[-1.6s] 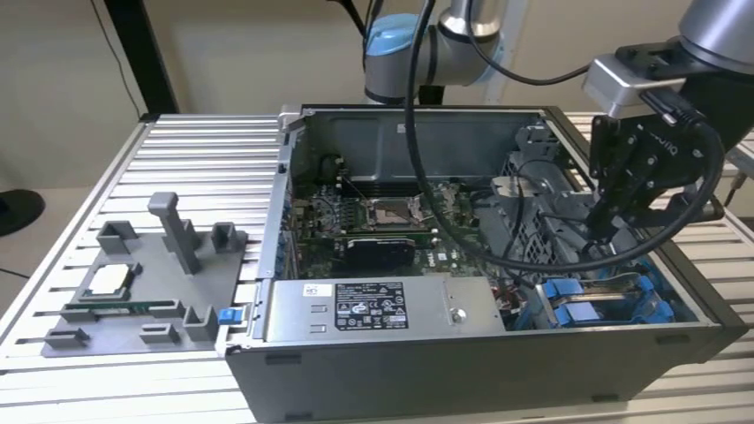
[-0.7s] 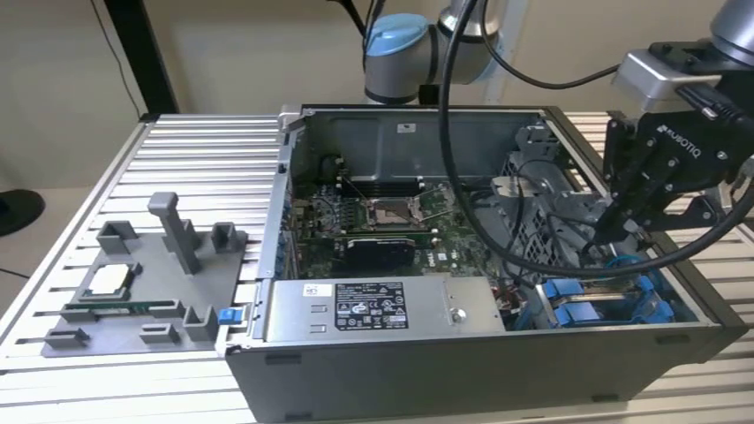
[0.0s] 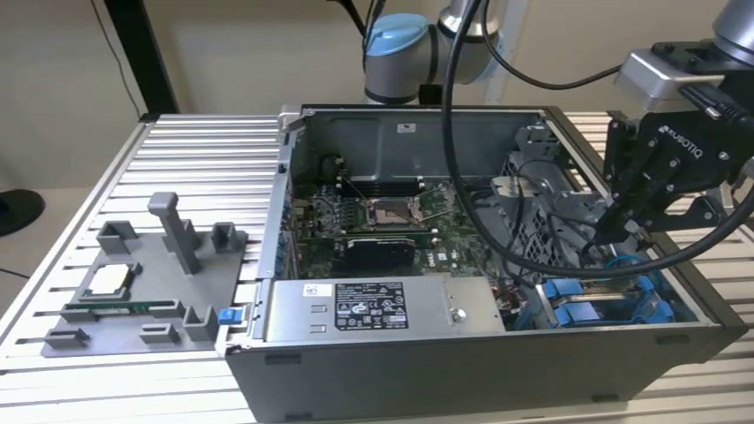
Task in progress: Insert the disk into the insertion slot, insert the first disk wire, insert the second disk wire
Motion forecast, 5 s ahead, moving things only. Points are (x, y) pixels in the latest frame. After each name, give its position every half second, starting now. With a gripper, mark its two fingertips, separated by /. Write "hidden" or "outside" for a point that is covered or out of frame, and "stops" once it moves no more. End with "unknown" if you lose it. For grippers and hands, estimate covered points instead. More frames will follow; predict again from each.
gripper: (610, 233)/(610, 233) (609, 233)/(609, 233) (611, 238)/(611, 238) (619, 251)/(619, 251) (625, 258)/(625, 258) (630, 263)/(630, 263) (628, 267)/(628, 267) stops

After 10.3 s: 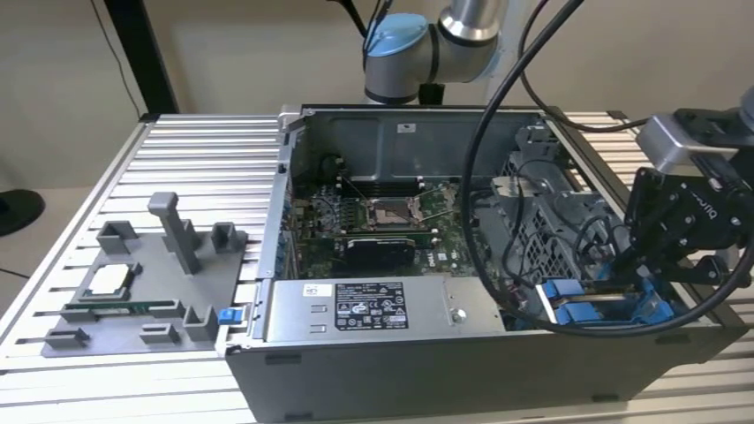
gripper: (625, 273)/(625, 273) (626, 271)/(626, 271) (628, 269)/(628, 269) (626, 270)/(626, 270) (624, 271)/(624, 271) (623, 273)/(623, 273) (623, 274)/(623, 274) (621, 276)/(621, 276) (618, 271)/(625, 284) (616, 228)/(656, 301) (623, 218)/(665, 291)

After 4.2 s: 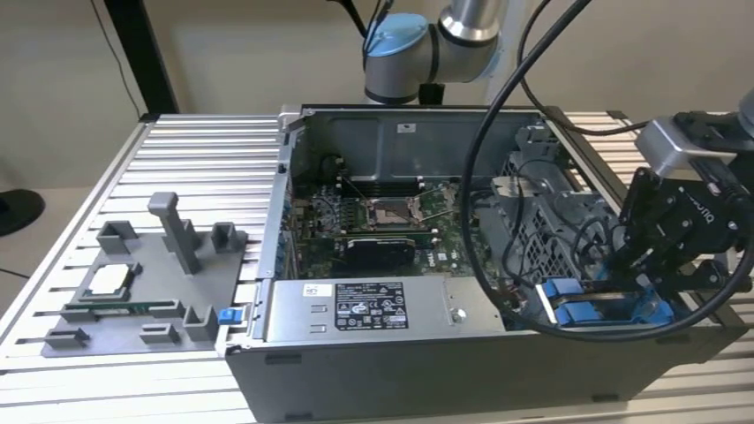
gripper: (611, 236)/(649, 308) (620, 222)/(661, 295) (624, 215)/(667, 289) (627, 210)/(671, 284) (628, 209)/(672, 283) (638, 208)/(683, 282) (644, 208)/(690, 281) stops

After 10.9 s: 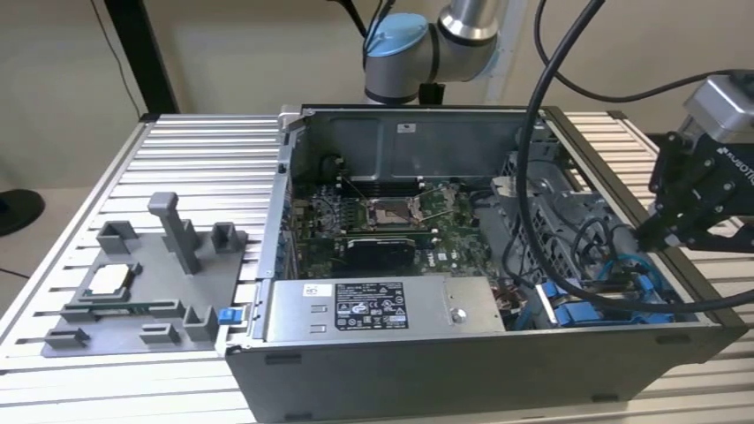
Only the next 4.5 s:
black disk power cable: (601, 234) (600, 233) (599, 231) (599, 230) (599, 228) (596, 226) (590, 225) (584, 226) (584, 233) (583, 238)
gripper: (635, 199)/(682, 271) (635, 194)/(679, 266) (646, 232)/(646, 232) (645, 233)/(645, 233) (647, 223)/(647, 223) (635, 218)/(635, 218) (618, 217)/(618, 217) (601, 219)/(601, 219) (601, 231)/(601, 231) (608, 247)/(608, 247)

